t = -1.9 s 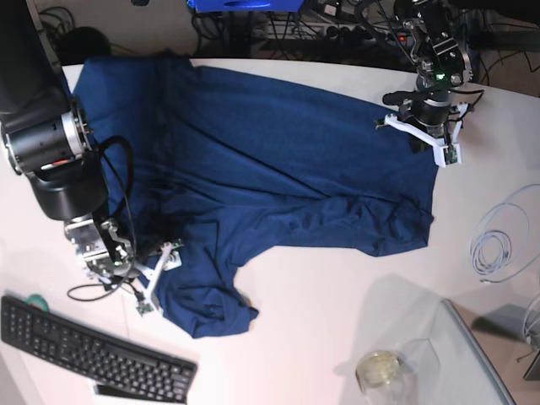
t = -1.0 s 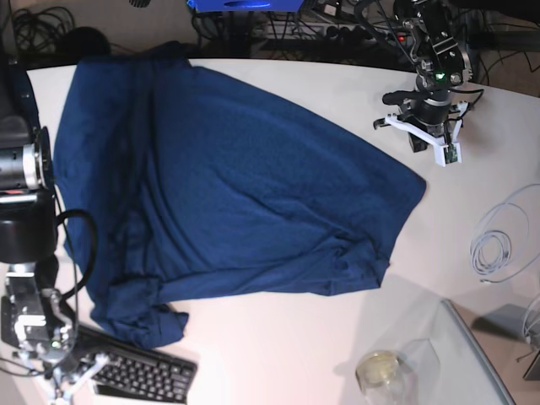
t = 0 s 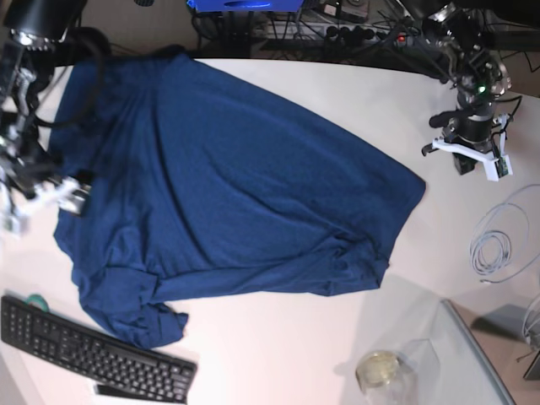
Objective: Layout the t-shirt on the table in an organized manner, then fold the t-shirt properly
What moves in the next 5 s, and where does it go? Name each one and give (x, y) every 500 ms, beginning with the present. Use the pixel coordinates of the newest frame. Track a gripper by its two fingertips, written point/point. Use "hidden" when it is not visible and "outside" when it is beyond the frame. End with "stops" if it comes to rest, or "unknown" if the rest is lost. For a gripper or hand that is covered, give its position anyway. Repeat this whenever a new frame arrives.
blue t-shirt: (211, 194) (211, 194) (211, 194) (218, 191) (216, 192) (210, 200) (204, 207) (200, 213) stops
robot's left gripper: (461, 171)/(461, 171) (449, 152)/(415, 167) (408, 171)/(401, 174) (428, 177)/(428, 177) (416, 183)/(416, 183) (406, 241)/(406, 242) (354, 236)/(354, 237) (359, 252)/(350, 258) (389, 225)/(367, 238) (386, 220)/(364, 220) (390, 222)/(363, 220)
robot's right gripper: (84, 227)/(42, 214) (65, 161)/(29, 147) (76, 127)/(42, 113) (77, 113)/(76, 112) (64, 141)/(63, 141) (51, 246)/(51, 246) (85, 228)/(84, 228) stops

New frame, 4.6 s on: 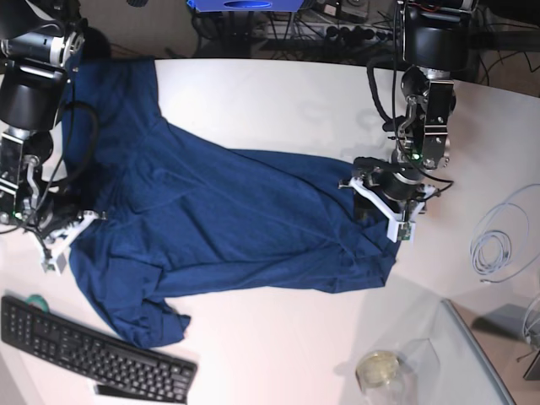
blue t-shirt: (200, 213) (200, 213) (200, 213) (200, 213) (200, 213) (200, 213) (201, 213) (202, 213) (207, 209) (211, 206) (212, 204)
robot's left gripper: (385, 218)/(358, 217) (392, 230)/(364, 227) (381, 225)/(354, 221) (371, 229)/(370, 229) (371, 228)/(370, 228) (395, 236)/(379, 235) (394, 230)/(375, 230) (388, 239)/(388, 239) (426, 206)/(425, 206) (408, 137)/(407, 137) (420, 137)/(419, 138)
robot's right gripper: (84, 227)/(84, 227) (84, 228)/(83, 228) (83, 228)/(83, 228) (83, 228)/(82, 228) (83, 228)/(83, 228) (84, 229)/(83, 229) (88, 229)/(87, 228) (88, 228)/(87, 228) (89, 228)/(88, 228) (82, 225)/(80, 225) (92, 179)/(52, 175)

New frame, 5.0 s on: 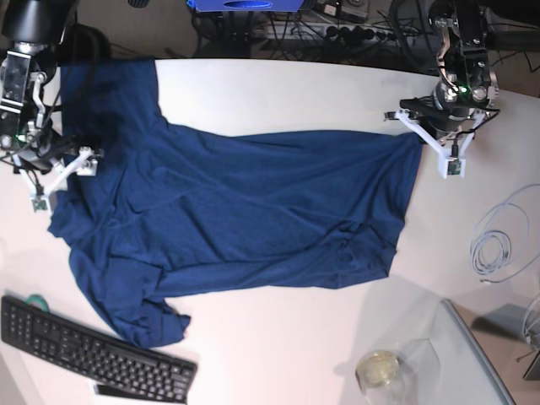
blue t-shirt: (212, 204) (213, 193) (213, 185) (210, 202) (203, 256) (195, 311) (202, 287) (199, 247) (202, 239) (210, 244) (215, 243)
robot's left gripper: (420, 137)/(419, 138) (419, 128)/(419, 128) (435, 138)/(435, 138) (440, 130)/(439, 130) (396, 319)/(396, 319) outside (396, 221)/(396, 221) (411, 203)/(411, 203) (398, 291)/(398, 291) (258, 245)/(258, 245) (276, 178)/(268, 176)
robot's right gripper: (92, 179)/(52, 175) (77, 147)/(75, 147) (51, 164)/(49, 164) (59, 151)/(57, 151) (57, 348)/(56, 348) outside (47, 238)/(46, 238) (37, 204)/(35, 205) (40, 284)/(39, 284) (66, 251)/(65, 251) (65, 240)/(63, 240)

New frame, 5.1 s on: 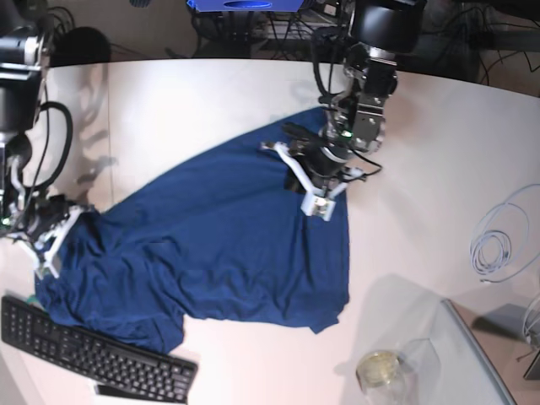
blue t-shirt: (216, 243) (229, 241) (232, 238) (232, 238) (226, 231) (211, 245) (189, 325) (198, 372) (219, 320) (230, 288) (239, 304)
robot's left gripper: (298, 179)/(290, 176) (358, 208)/(342, 207) (415, 120)/(382, 128) (409, 129)/(379, 141) (369, 134)/(368, 134) (421, 230)/(419, 230) outside outside (386, 257)/(384, 257) (403, 217)/(402, 217) (395, 221)/(393, 221)
robot's right gripper: (69, 231)/(68, 231) (105, 205)/(103, 206) (105, 198)/(103, 198) (105, 198)/(103, 198) (105, 192)/(104, 193) (99, 213)/(97, 213) (53, 403)/(52, 403) outside (71, 245)/(70, 246) (74, 268)/(72, 268) (178, 331)/(177, 332)

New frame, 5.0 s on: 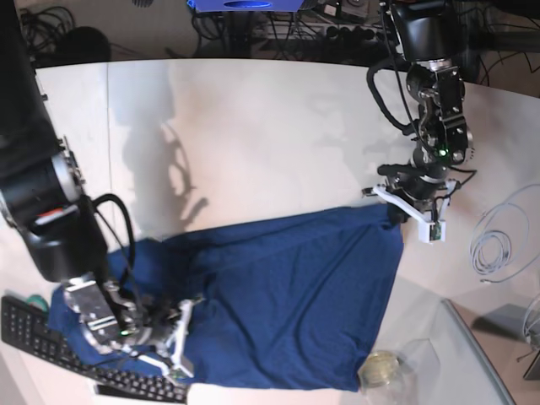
blue t-shirt: (239, 304) (241, 305) (241, 305) (243, 304) (239, 294) (235, 283) (232, 273) (235, 270) (242, 273) (250, 276) (251, 274)
robot's left gripper: (395, 221)/(393, 221) (392, 216)/(391, 216) (393, 214)/(392, 214) (399, 205)/(398, 205) (403, 206)/(402, 206) (411, 209)/(409, 209) (409, 203)/(408, 203) (429, 194)/(427, 194) (422, 179)/(421, 179) (397, 170)/(395, 170) (393, 154)/(392, 154)
robot's right gripper: (178, 331)/(177, 332) (97, 325)/(59, 319) (110, 275)/(73, 266) (115, 259)/(115, 259) (123, 214)/(123, 214) (118, 154)/(115, 154) (57, 218)/(29, 210) (70, 199)/(69, 199) (79, 177)/(78, 177) (262, 239)/(261, 240) (302, 306)/(294, 312)

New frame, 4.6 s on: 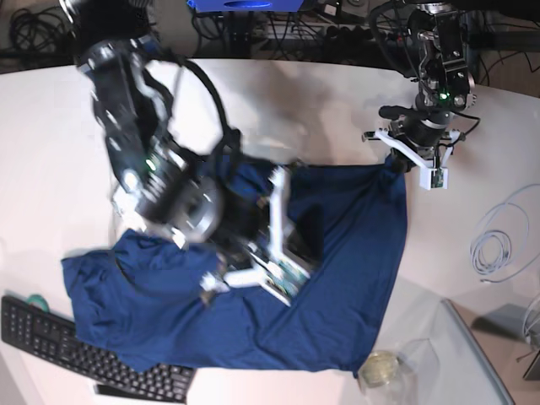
blue t-shirt: (251, 277) (251, 273) (251, 271) (251, 271) (251, 271) (251, 271) (248, 259) (244, 248) (240, 238) stops
robot's left gripper: (397, 169)/(395, 169) (396, 154)/(395, 154) (404, 160)/(403, 160) (404, 160)/(403, 159) (409, 160)/(408, 160) (410, 161)/(408, 161) (411, 160)/(410, 160) (427, 157)/(426, 157) (427, 152)/(425, 152) (422, 144)/(420, 144) (424, 144)/(422, 144)
robot's right gripper: (301, 260)/(300, 261) (299, 292)/(272, 311) (161, 282)/(129, 279) (151, 273)/(133, 271) (136, 269)/(135, 269) (150, 274)/(128, 271) (142, 267)/(141, 266) (115, 227)/(114, 227) (70, 195)/(53, 192) (139, 215)/(125, 217) (102, 148)/(99, 149)

